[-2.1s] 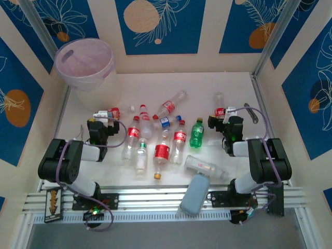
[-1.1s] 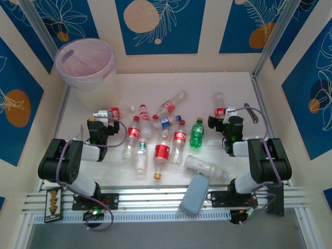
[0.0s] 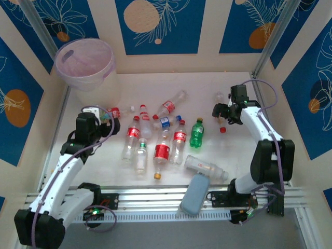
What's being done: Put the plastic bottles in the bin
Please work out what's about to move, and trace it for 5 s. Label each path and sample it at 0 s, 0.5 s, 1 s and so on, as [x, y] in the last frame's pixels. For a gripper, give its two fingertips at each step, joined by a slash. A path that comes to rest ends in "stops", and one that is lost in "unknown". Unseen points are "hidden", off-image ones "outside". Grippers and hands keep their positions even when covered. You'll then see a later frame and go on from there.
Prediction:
clear cola bottle with red cap: [220, 112] [220, 112] [220, 109] [208, 102] [174, 110] [172, 108] [170, 108] [164, 100] [153, 80] [117, 67] [76, 56]
robot's left gripper: [96, 124]/[115, 121] [112, 128]/[127, 124] [118, 125]/[132, 120] [138, 116]/[147, 111] [166, 110]/[171, 106] [166, 109]/[172, 104] [167, 113]/[174, 108] [170, 111]/[173, 108] [160, 88]/[165, 86] [85, 42]/[93, 40] [71, 52]/[80, 49]
robot's right gripper: [218, 114]/[234, 118] [215, 121]/[229, 124] [217, 122]/[227, 123] [202, 114]/[212, 114] [173, 126]/[180, 125] [172, 124]/[178, 125] [169, 125]/[175, 125] [167, 125]/[175, 125] [180, 116]/[191, 116] [189, 122]/[201, 124] [191, 124]/[204, 126]

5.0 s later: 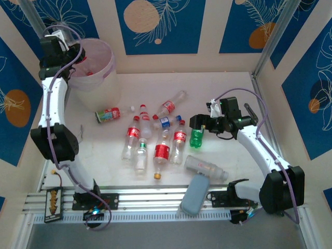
clear cola bottle with red cap: [76, 56] [82, 60] [86, 64] hidden hidden hidden hidden hidden hidden hidden hidden
green plastic bottle: [197, 133] [197, 133] [197, 133] [197, 133] [197, 133] [198, 134] [198, 131] [191, 126] [177, 121] [172, 118] [170, 119]
robot's left gripper: [71, 52]/[80, 49] [77, 59]/[85, 57] [85, 71]/[95, 69] [84, 71]/[98, 68] [75, 56]/[93, 53] [70, 62]/[91, 59] [120, 109]/[134, 104] [148, 112]/[158, 107] [168, 116]/[176, 113] [174, 118]/[179, 116] [171, 118]/[176, 116]
robot's right gripper: [191, 124]/[204, 126] [191, 126]/[205, 129] [192, 126]/[206, 129] [192, 126]/[206, 129] [193, 132]/[208, 135] [191, 139]/[206, 143] [193, 139]/[204, 142] [187, 129]/[196, 129] [174, 129]/[180, 127] [171, 128]/[177, 125] [175, 129]/[187, 125]

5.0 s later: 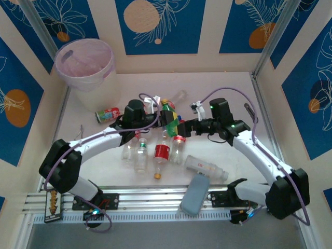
green plastic bottle: [170, 119] [147, 72] [108, 51] [79, 40] [89, 60] [91, 66] hidden hidden hidden hidden hidden
robot's left gripper: [171, 117]/[176, 116] [147, 71]/[154, 70] [87, 36]/[96, 33] [79, 42]/[88, 38] [88, 61]/[96, 58] [92, 70]/[101, 67] [89, 70]/[104, 66] [77, 55]/[95, 52] [76, 68]/[96, 65] [106, 97]/[122, 95] [111, 114]/[126, 111]
robot's right gripper: [176, 129]/[187, 125] [200, 123]/[214, 127] [203, 128]/[217, 132] [203, 129]/[218, 134] [204, 129]/[218, 135] [204, 129]/[218, 135] [204, 130]/[219, 135] [206, 134]/[221, 138] [195, 159]/[213, 159] [195, 166]/[214, 163] [196, 157]/[215, 156]

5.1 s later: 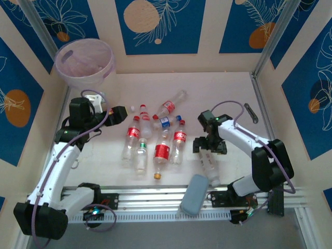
clear bottle with white label: [209, 165] [209, 162] [208, 160] [208, 152] [209, 141] [211, 136] [199, 124] [183, 118] [177, 117] stops
robot's left gripper: [112, 114]/[126, 111] [114, 113]/[128, 109] [117, 112]/[131, 109] [118, 112]/[131, 109] [118, 113]/[132, 109] [121, 113]/[134, 109] [144, 112]/[152, 107] [169, 116]/[174, 112] [175, 120]/[180, 116] [178, 118]/[181, 115] [177, 116]/[181, 113]
robot's right gripper: [199, 152]/[218, 153] [202, 147]/[221, 151] [200, 164]/[217, 168] [202, 145]/[214, 149] [200, 146]/[217, 150] [205, 148]/[215, 151] [196, 137]/[204, 137] [179, 134]/[185, 134] [174, 133]/[179, 133] [172, 134]/[177, 134] [179, 130]/[189, 130]

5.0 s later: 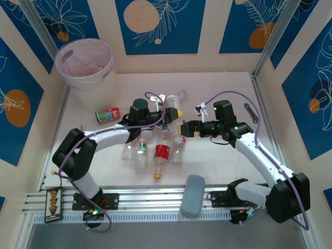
clear bottle with white label: [175, 116] [134, 66] [87, 48] [81, 52] [85, 60] [93, 64] [96, 67] [97, 69] [98, 70] stops
robot's left gripper: [177, 116]/[181, 114] [139, 64]/[145, 62] [79, 46]/[86, 40] [72, 42]/[80, 37] [85, 61]/[94, 57] [94, 69]/[102, 65] [92, 70]/[105, 64] [89, 68]/[103, 62] [66, 50]/[86, 45] [106, 90]/[124, 88] [130, 122]/[143, 117]
robot's right gripper: [179, 130]/[189, 130] [191, 127]/[204, 131] [193, 134]/[208, 138] [195, 137]/[210, 141] [195, 138]/[210, 143] [196, 139]/[211, 142] [195, 139]/[210, 143] [191, 142]/[206, 146] [180, 151]/[193, 155] [172, 152]/[184, 154] [176, 150]/[186, 152]

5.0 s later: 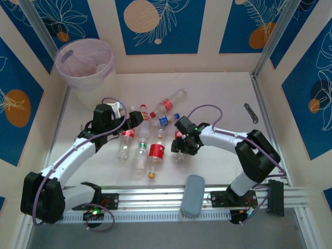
clear cola bottle with red cap: [181, 142] [183, 134] [171, 125] [168, 125] [169, 116] [159, 98] [105, 45] [73, 44] [80, 54] [87, 64] [89, 66]
robot's left gripper: [131, 122]/[143, 117] [145, 119]/[154, 114] [166, 126]/[173, 122] [171, 124]/[174, 122] [171, 123]/[175, 121] [169, 96]/[175, 97] [103, 44]/[112, 43] [71, 44]/[79, 40] [80, 57]/[88, 53] [89, 68]/[97, 66] [90, 71]/[100, 67]
robot's right gripper: [176, 150]/[186, 152] [179, 143]/[188, 144] [169, 136]/[174, 134] [166, 136]/[171, 134] [169, 139]/[182, 134] [189, 130]/[207, 130] [196, 134]/[214, 138] [199, 137]/[216, 141] [199, 140]/[216, 144] [198, 141]/[215, 145] [197, 141]/[214, 145]

